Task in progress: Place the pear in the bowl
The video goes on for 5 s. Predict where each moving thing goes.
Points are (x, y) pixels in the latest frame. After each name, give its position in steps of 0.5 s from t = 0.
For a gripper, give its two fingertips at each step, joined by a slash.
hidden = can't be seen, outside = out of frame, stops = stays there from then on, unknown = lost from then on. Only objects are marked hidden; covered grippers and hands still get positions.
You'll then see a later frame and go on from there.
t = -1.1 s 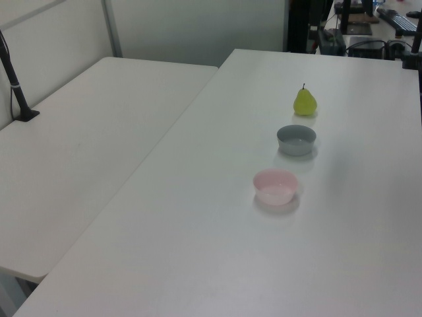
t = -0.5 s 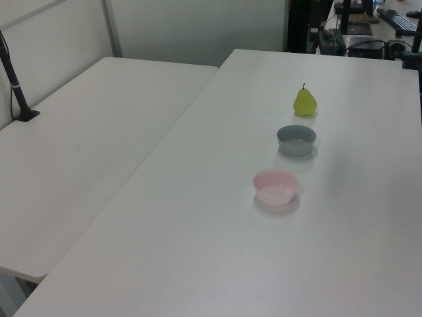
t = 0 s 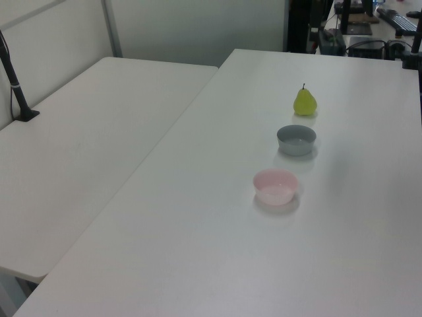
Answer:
green pear: (305, 103) (305, 103) (305, 103) (305, 103) (305, 103) (305, 103) (305, 103) (306, 102) (313, 85) (324, 56) (329, 43)
gripper: (316, 30)/(313, 41) (317, 27)/(318, 38) (321, 23)/(325, 34) (312, 34)/(314, 46) (313, 51)/(309, 63) (313, 75)/(307, 88) (309, 89)/(302, 101) (305, 98)/(301, 106) (312, 85)/(307, 93) (324, 51)/(320, 58) (328, 37)/(325, 44)

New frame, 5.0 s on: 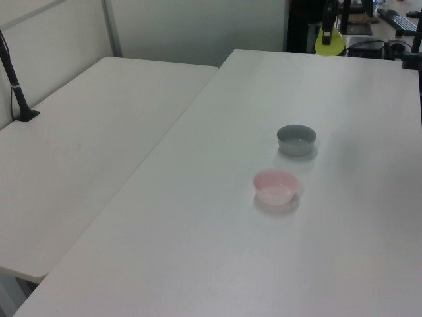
green pear: (330, 42) (311, 50) (289, 82) (272, 135) (273, 162) (277, 173) (278, 182) stops
gripper: (328, 38)/(326, 44) (311, 45)/(307, 51) (288, 78)/(284, 86) (270, 130)/(267, 139) (271, 155)/(268, 166) (274, 167)/(273, 179) (275, 161)/(271, 179) (275, 140)/(269, 158) (294, 95)/(285, 111) (323, 48)/(311, 61) (326, 36)/(322, 46)

